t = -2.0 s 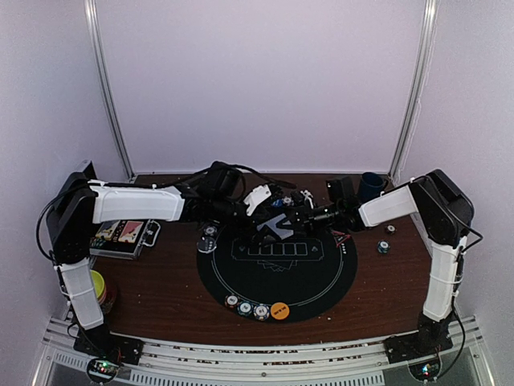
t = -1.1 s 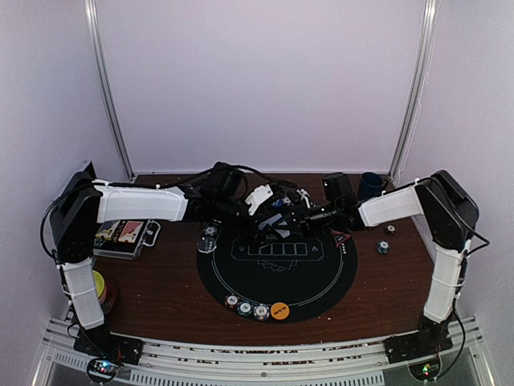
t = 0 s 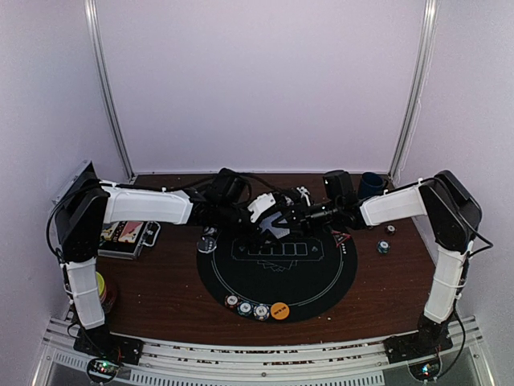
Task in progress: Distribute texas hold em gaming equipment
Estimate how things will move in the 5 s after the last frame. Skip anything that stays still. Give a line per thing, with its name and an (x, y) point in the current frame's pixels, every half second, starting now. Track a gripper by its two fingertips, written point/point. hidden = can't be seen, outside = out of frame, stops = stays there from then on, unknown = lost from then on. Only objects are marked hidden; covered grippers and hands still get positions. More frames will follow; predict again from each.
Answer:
deck of blue-backed cards: (274, 226) (275, 226) (273, 227) (269, 233) (267, 236) (266, 236) (265, 236) (264, 236) (265, 235) (265, 234) (264, 229)
blue-backed playing card: (275, 224) (275, 224) (274, 226) (270, 231) (267, 234) (267, 234) (269, 234) (270, 234) (275, 229) (291, 215) (312, 211)
left gripper: (267, 229)/(270, 240) (267, 228)/(270, 240) (266, 230)/(269, 241) (262, 235)/(265, 246) (259, 239)/(263, 250) (259, 238)/(262, 249) (258, 238)/(261, 250) (258, 239)/(261, 250) (258, 238)/(261, 249) (258, 236)/(261, 248) (257, 232)/(260, 243)
right gripper: (271, 222)/(272, 226) (272, 222)/(273, 226) (272, 219)/(273, 223) (272, 222)/(273, 227) (267, 228)/(269, 232) (266, 231)/(268, 235) (269, 232)/(270, 235) (273, 230)/(274, 233) (279, 225)/(280, 227) (296, 209)/(297, 211) (317, 204)/(318, 206)

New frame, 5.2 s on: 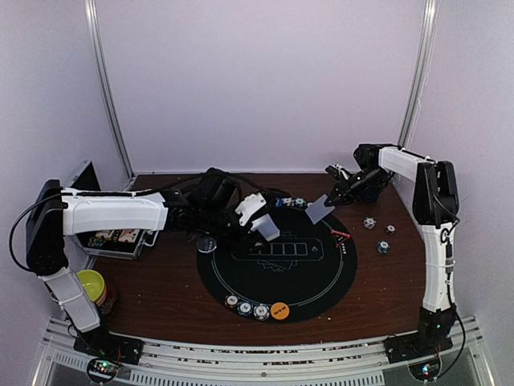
deck of blue-backed cards: (264, 228) (260, 232) (256, 237) stops
blue-backed playing card: (320, 209) (321, 211) (322, 216) (322, 215) (323, 216) (322, 216) (320, 217) (317, 215) (315, 214) (303, 219) (288, 219)
left gripper: (256, 230)/(259, 241) (252, 234)/(255, 245) (249, 239)/(252, 250) stops
right gripper: (324, 203)/(325, 204) (325, 206)/(326, 208) (326, 212)/(327, 214) (327, 212)/(329, 214) (328, 212)/(329, 214) (326, 214)/(328, 215) (324, 214)/(326, 216) (320, 213)/(322, 214) (316, 211)/(318, 213) (306, 217)/(307, 218) (290, 217)/(291, 219)

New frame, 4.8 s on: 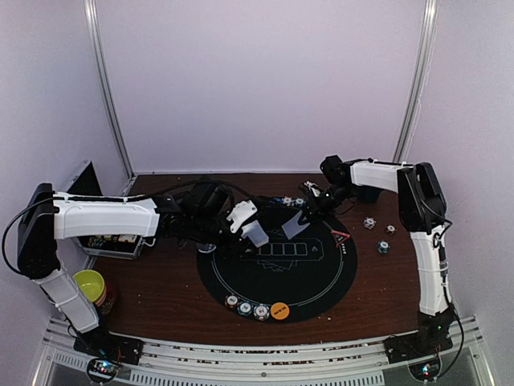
blue-backed playing card: (296, 224) (278, 211) (271, 203) (269, 210) (271, 214) (270, 212) (266, 201) (262, 206) stops
right gripper: (298, 223)/(300, 224) (280, 209)/(281, 211) (272, 201)/(273, 203) (274, 211)/(275, 213) (277, 218)/(278, 220) (273, 218)/(274, 219) (267, 205)/(267, 207) (260, 207)/(261, 211) (261, 206)/(262, 213) (270, 204)/(271, 210) (280, 202)/(280, 207)

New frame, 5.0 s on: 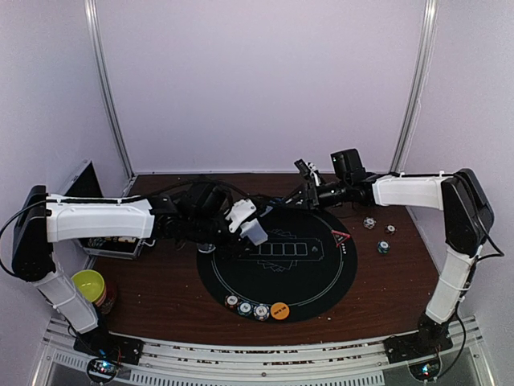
blue-backed playing card: hidden hidden hidden hidden (255, 232) (254, 232) (256, 232) (260, 231) (266, 229) (299, 249) (318, 294)
right gripper: (280, 202)/(280, 207) (274, 207)/(275, 212) (269, 213)/(269, 218) (262, 221)/(262, 226) (254, 231)/(255, 236) (251, 232)/(252, 235) (257, 229)/(257, 231) (264, 226)/(264, 228) (271, 223)/(272, 225) (302, 239)/(304, 242) (318, 285)/(320, 286)

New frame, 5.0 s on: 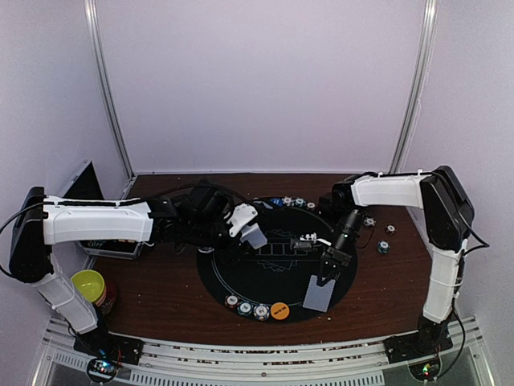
blue-backed playing card: (319, 294) (312, 305) (304, 305) stops
right gripper: (318, 284)/(320, 285) (310, 297)/(312, 297) (302, 295)/(305, 296) (298, 289)/(303, 290) (299, 261)/(305, 263) (292, 220)/(298, 224) (262, 211)/(265, 216) (252, 223)/(253, 227) (246, 229)/(248, 232) (247, 229)/(249, 232) (251, 227)/(252, 229)

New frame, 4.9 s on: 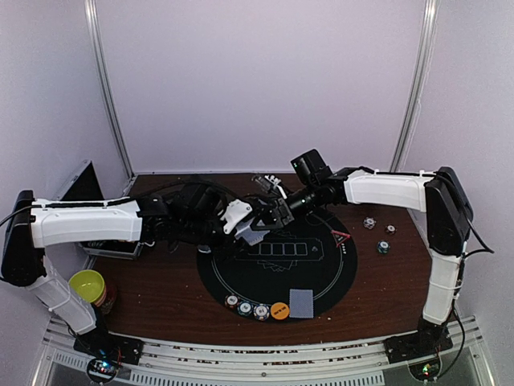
blue-backed playing card: (253, 230) (255, 228) (262, 223) (272, 214) (260, 229) (235, 255) (222, 259) (216, 261) stops
right gripper: (251, 227)/(251, 229) (256, 226)/(257, 228) (265, 221)/(266, 223) (279, 211)/(280, 214) (267, 224)/(268, 227) (242, 248)/(243, 250) (229, 252)/(230, 255) (223, 255)/(224, 258) (219, 255)/(221, 258) (222, 251)/(225, 256) (228, 244)/(231, 250)

